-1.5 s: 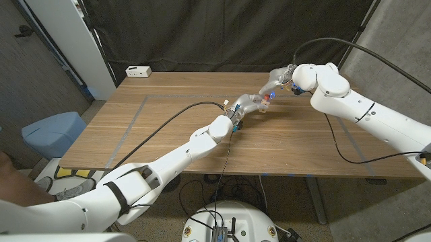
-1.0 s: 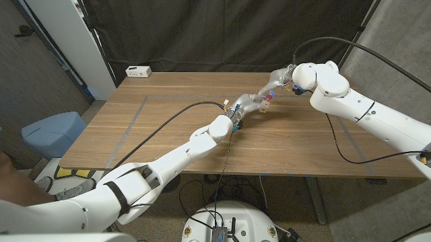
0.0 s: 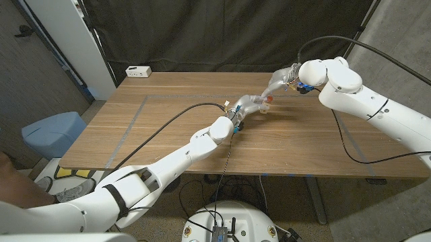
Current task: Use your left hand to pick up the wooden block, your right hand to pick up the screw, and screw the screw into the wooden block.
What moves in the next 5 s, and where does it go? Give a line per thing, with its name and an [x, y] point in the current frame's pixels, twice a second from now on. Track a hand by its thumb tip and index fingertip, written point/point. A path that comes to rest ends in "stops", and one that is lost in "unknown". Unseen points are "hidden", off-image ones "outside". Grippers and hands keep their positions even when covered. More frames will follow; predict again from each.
right hand: [263, 97]/[270, 92] [266, 98]/[269, 91] [269, 100]/[268, 90] [271, 101]/[268, 91] [272, 101]/[269, 92] [272, 101]/[269, 93] [271, 100]/[269, 93] [271, 100]/[269, 93] [270, 100]/[269, 94] stops

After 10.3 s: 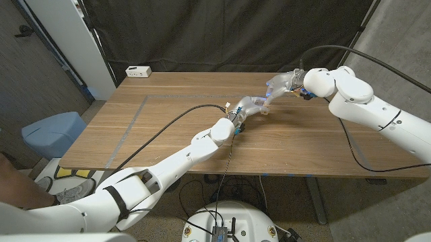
right hand: [266, 104]/[268, 94] [268, 104]/[269, 96] [269, 104]/[270, 98] [269, 104]/[271, 98] [268, 105]/[271, 99] [267, 106]/[272, 100] [266, 105]/[274, 101] [265, 104]/[275, 101] [264, 103]/[275, 101] [263, 100]/[274, 101] [260, 97]/[273, 100]

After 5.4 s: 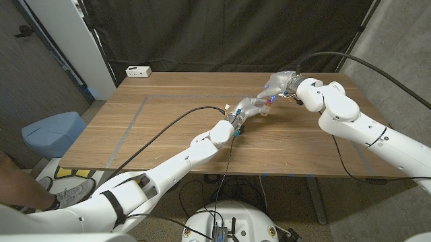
right hand: [258, 97]/[273, 99] [259, 98]/[272, 98] [263, 99]/[271, 96] [267, 103]/[270, 95] [269, 106]/[271, 96] [269, 106]/[271, 98] [269, 106]/[271, 99] [268, 106]/[272, 100] [267, 107]/[272, 101] stops

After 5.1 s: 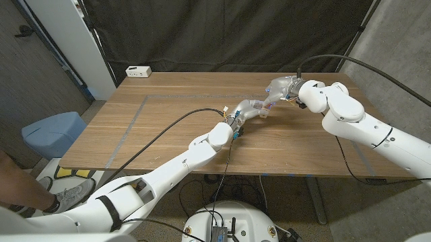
wooden block: [265, 111] [265, 112] [265, 112] [265, 112] [264, 112] [263, 111] [262, 110] [261, 108] [260, 106] stops
red screw: [268, 105] [268, 106] [268, 106] [267, 106] [267, 106] [266, 105] [265, 103] [264, 101] [263, 99] stops
left hand: [268, 113]/[265, 104] [267, 113]/[265, 104] [267, 113]/[264, 104] [267, 113]/[264, 104] [267, 113]/[264, 104] [266, 113]/[263, 104] [265, 111]/[262, 103] [264, 109]/[261, 101] [264, 108]/[260, 99] stops
right hand: [264, 105]/[273, 104] [262, 104]/[273, 104] [261, 104]/[273, 104] [260, 103]/[273, 104] [259, 102]/[273, 104] [259, 99]/[273, 102] [261, 96]/[275, 99] [263, 92]/[275, 95] [265, 90]/[275, 94] stops

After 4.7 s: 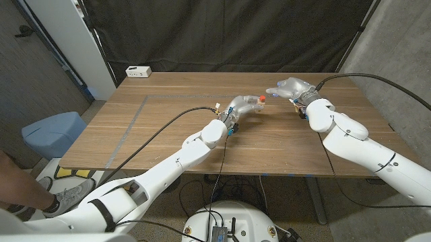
right hand: [266, 91]/[275, 95] [268, 89]/[274, 94] [269, 88]/[274, 93] [270, 86]/[274, 91] [272, 85]/[273, 90] [273, 84]/[273, 89] stops

